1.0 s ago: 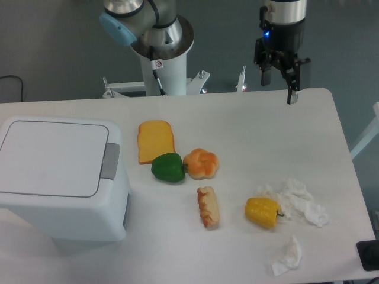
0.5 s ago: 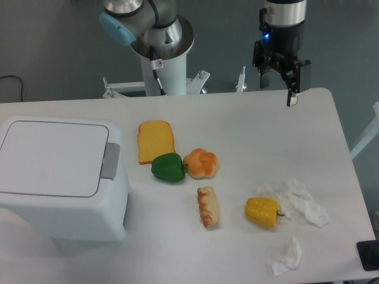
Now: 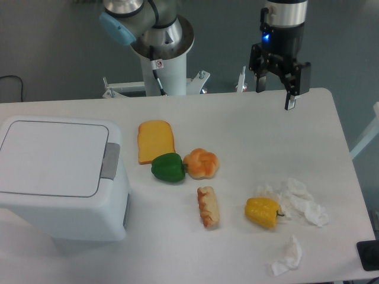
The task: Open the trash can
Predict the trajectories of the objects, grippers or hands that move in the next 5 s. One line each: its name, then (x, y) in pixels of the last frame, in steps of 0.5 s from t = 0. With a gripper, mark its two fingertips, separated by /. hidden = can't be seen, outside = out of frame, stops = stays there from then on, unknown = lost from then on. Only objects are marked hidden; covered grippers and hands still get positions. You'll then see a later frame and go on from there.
gripper: (288, 108)/(262, 92) (281, 112)/(249, 98) (265, 126)/(225, 114) (243, 139)/(201, 128) (237, 149)/(193, 140) (224, 156)/(181, 147) (209, 166)/(167, 157) (184, 171)/(142, 160) (175, 172)/(133, 162) (168, 173)/(127, 163) (167, 173)/(126, 162)

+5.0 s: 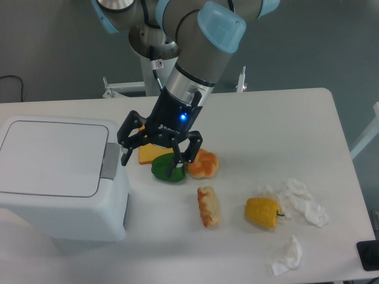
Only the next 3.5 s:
white trash can lid: (52, 158) (52, 158) (52, 158) (52, 158) (52, 158) (30, 148) (7, 138) (7, 141)

